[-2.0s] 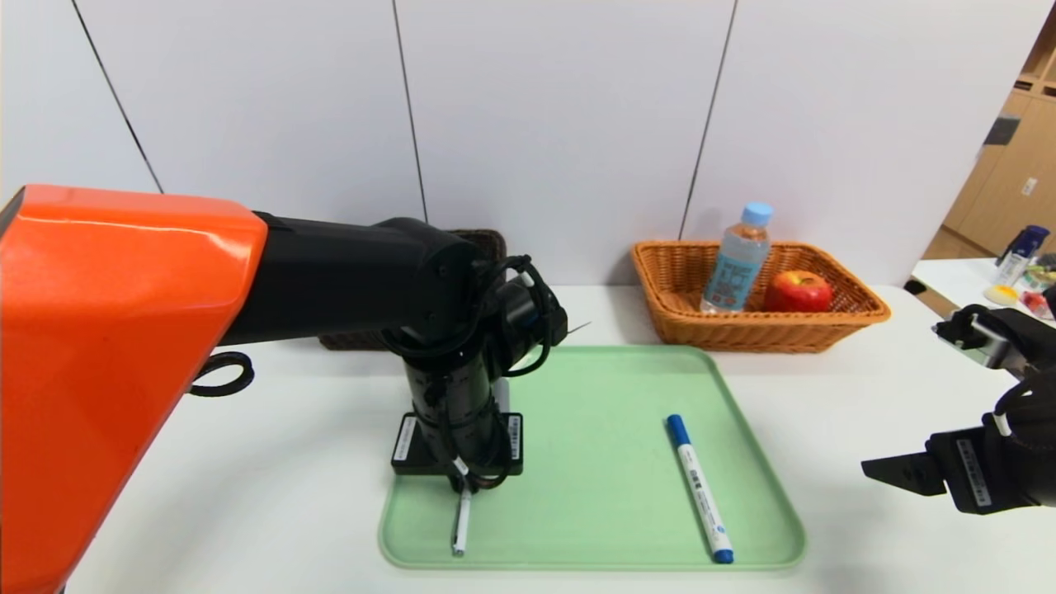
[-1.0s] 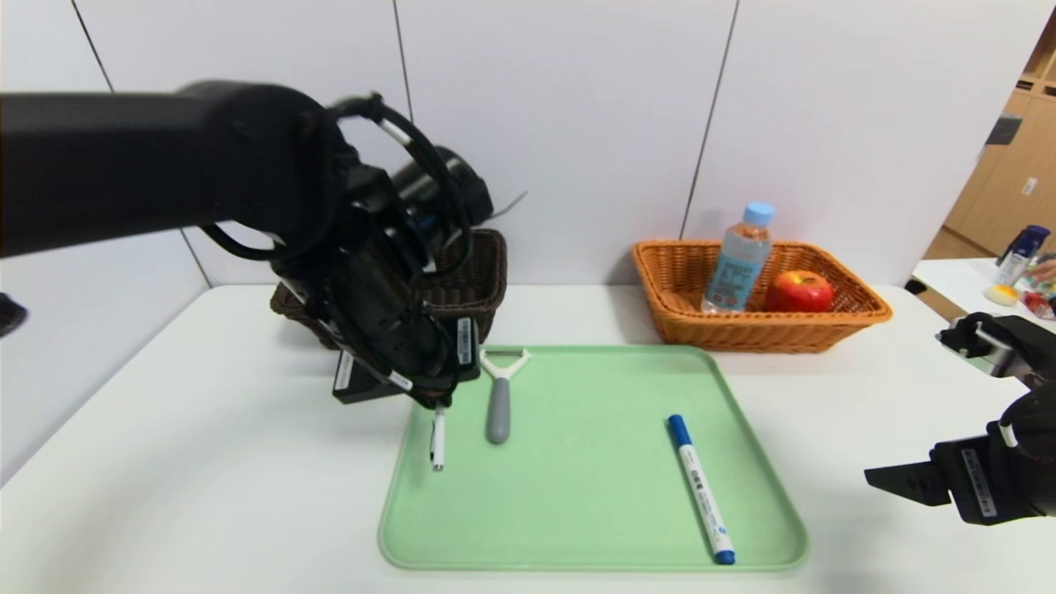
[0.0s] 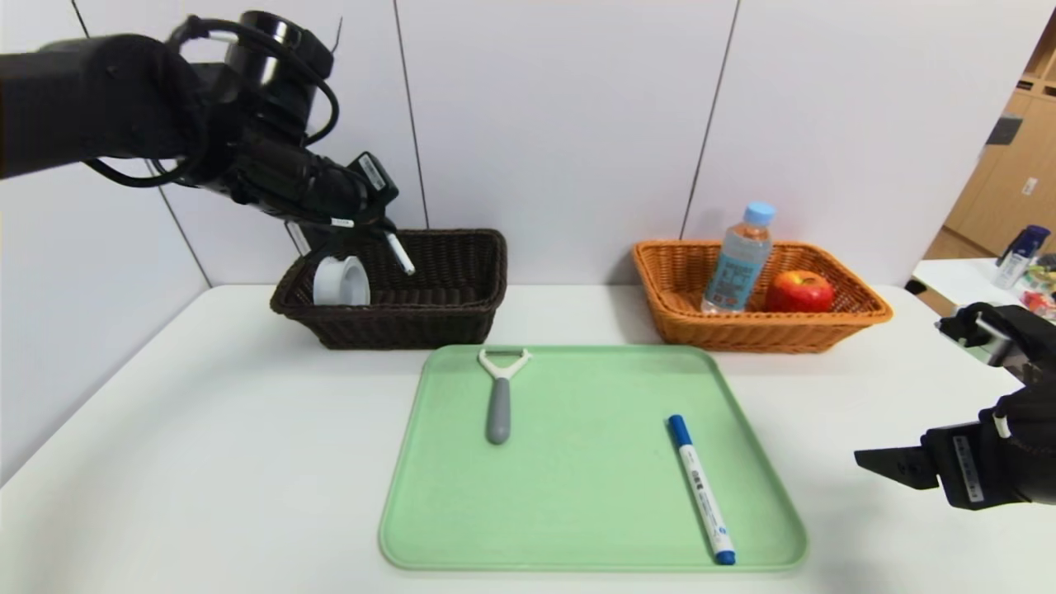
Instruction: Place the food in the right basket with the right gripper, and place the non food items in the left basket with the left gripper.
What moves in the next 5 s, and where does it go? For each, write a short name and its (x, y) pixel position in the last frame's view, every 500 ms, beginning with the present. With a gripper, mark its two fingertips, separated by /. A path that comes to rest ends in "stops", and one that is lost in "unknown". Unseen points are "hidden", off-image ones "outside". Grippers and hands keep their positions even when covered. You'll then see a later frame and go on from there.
slim white pen: (389, 238) (393, 260) (396, 282) (410, 302) hidden hidden hidden hidden hidden hidden hidden
left gripper: (384, 233)/(396, 226) (379, 259)/(409, 238) (374, 285)/(422, 251) (404, 257)/(465, 219) (391, 360)/(495, 350) (431, 388)/(538, 390) (442, 398)/(544, 401) (451, 407)/(546, 411) (462, 415)/(541, 418) (482, 417)/(517, 419) (498, 416)/(519, 418)
right gripper: (856, 460)/(855, 454) (852, 460)/(851, 454) (849, 460)/(847, 454) (847, 460)/(845, 454) (843, 454)/(842, 447) (845, 466)/(843, 460) (845, 468)/(844, 462) (846, 469)/(844, 463) stops

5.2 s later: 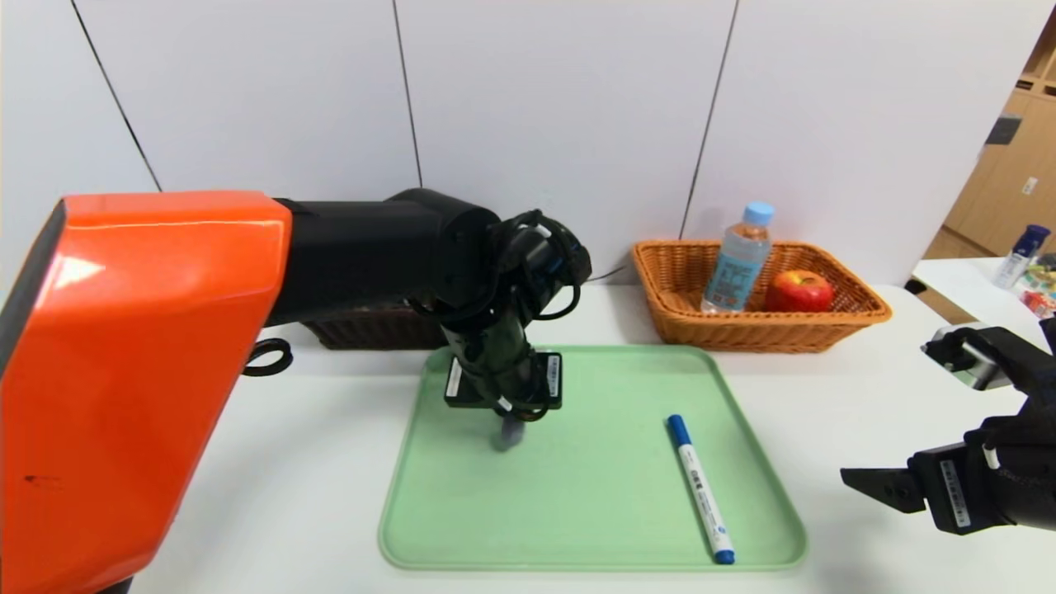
slim white pen: hidden (411, 304) (411, 304) (411, 304) (411, 304) (411, 304) (416, 302) (432, 299) stops
peeler with grey handle: (516, 394) (581, 305) (480, 203) (423, 232) (415, 249) (410, 262) (403, 269) (389, 300) stops
left gripper: (503, 416)/(525, 417) (567, 329)/(588, 323) (472, 228)/(488, 219) (412, 251)/(430, 244) (404, 266)/(422, 259) (400, 277)/(419, 269) (390, 278)/(423, 260) (375, 282)/(420, 254) (359, 266)/(374, 253) (280, 326)/(285, 318) (255, 365)/(259, 358)
right gripper: (842, 479)/(840, 472) (842, 483)/(840, 477) (840, 477)/(838, 470) (841, 477)/(840, 470) (844, 476)/(843, 469) (846, 476)/(845, 469) (847, 471)/(845, 465) (836, 432)/(835, 426) (777, 326)/(775, 320) (700, 382)/(789, 372) (655, 439)/(762, 431)

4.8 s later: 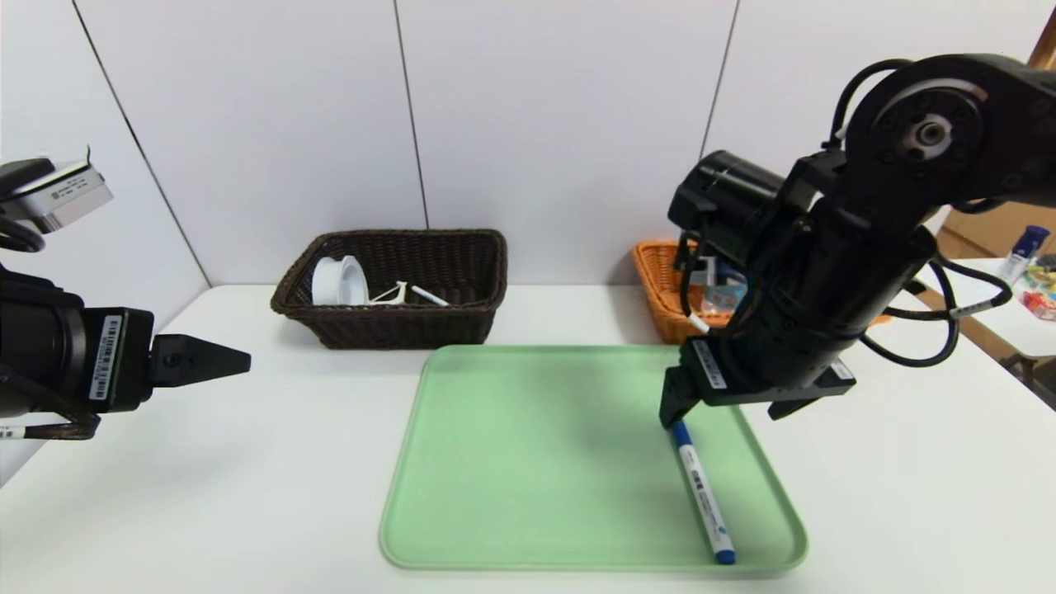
blue-capped marker: (700, 488) (700, 488) (700, 488) (700, 488) (700, 488) (690, 488) (631, 408) (562, 262) (514, 163) (484, 167) (470, 195)
left gripper: (249, 365)/(252, 358) (265, 364)/(268, 358) (274, 360)/(276, 353) (277, 364)/(280, 358) (279, 370)/(280, 363) (279, 371)/(280, 365) (277, 383)/(279, 376) (277, 390)/(279, 383) (276, 398)/(277, 392) (264, 427)/(265, 420) (252, 448)/(255, 440)
right gripper: (667, 426)/(772, 416) (640, 458)/(748, 452) (630, 475)/(738, 477) (633, 488)/(739, 489) (650, 490)/(723, 492) (675, 488)/(703, 487) (619, 408)/(641, 407) (550, 266)/(565, 261) (501, 171)/(513, 166) (472, 179)/(488, 174) (458, 206)/(476, 202)

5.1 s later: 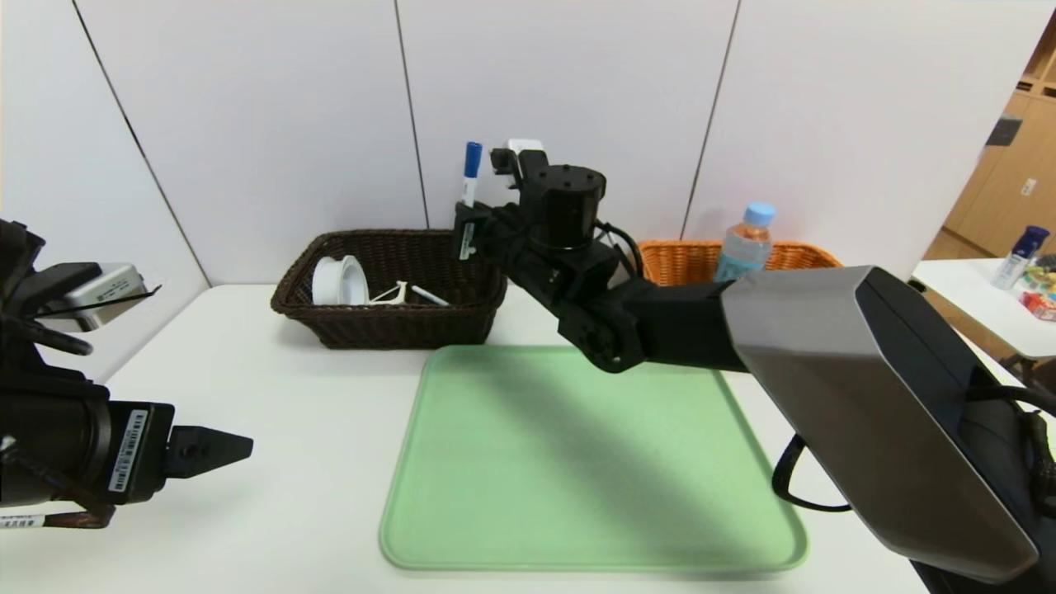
blue-capped marker: (469, 200) (457, 220) (401, 297) (418, 296) stops
left gripper: (251, 450)/(254, 442) (246, 450)/(249, 442) (248, 442)/(249, 434) (229, 372)/(232, 363) outside outside outside outside outside outside outside
right gripper: (457, 210)/(475, 206) (446, 221)/(473, 216) (429, 221)/(485, 213) (496, 151)/(512, 144) outside outside outside outside outside outside outside

